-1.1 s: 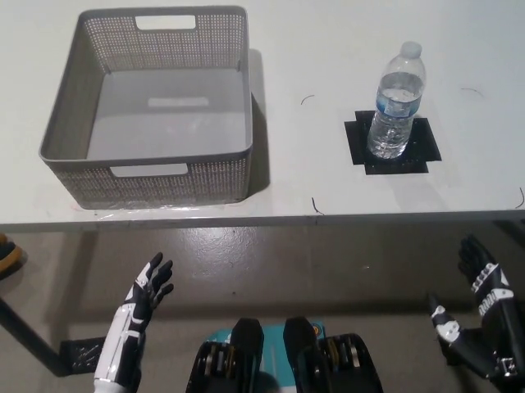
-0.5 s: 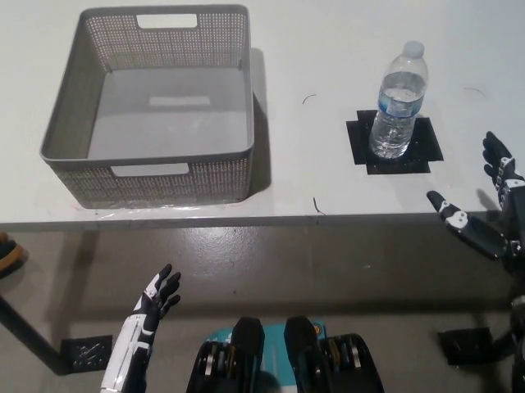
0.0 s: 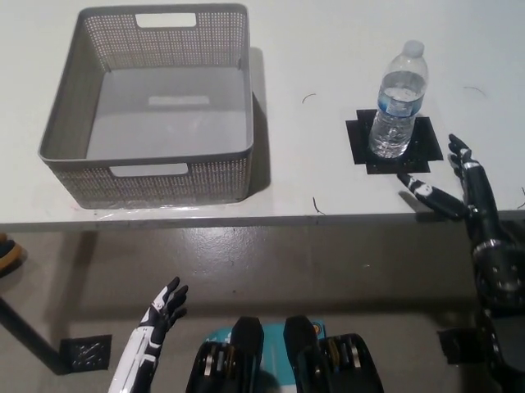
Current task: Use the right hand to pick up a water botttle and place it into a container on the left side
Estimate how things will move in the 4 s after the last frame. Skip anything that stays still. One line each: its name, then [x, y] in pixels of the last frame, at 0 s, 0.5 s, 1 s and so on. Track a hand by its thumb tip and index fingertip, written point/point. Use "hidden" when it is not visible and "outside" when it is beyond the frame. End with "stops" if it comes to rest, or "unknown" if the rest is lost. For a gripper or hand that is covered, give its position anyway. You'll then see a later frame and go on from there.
clear plastic water bottle: [397, 105] [397, 105] [399, 102] [387, 64] [348, 14] [224, 8] [203, 51] [221, 96] [212, 98]
left robot hand: [166, 313]/[178, 278] [173, 318]/[188, 283] [180, 323]/[194, 290] [185, 329]/[201, 296] [193, 335]/[209, 303] [202, 340]/[218, 309] [205, 343]/[221, 312] [211, 345]/[228, 314] [214, 346]/[231, 315]
right robot hand: [399, 174]/[451, 135] [391, 146]/[439, 114] [377, 124]/[422, 89] [369, 51]/[403, 39] [332, 0]/[370, 0] [203, 6]/[238, 0] [178, 38]/[209, 1] [188, 49]/[236, 0] [211, 43]/[265, 0]

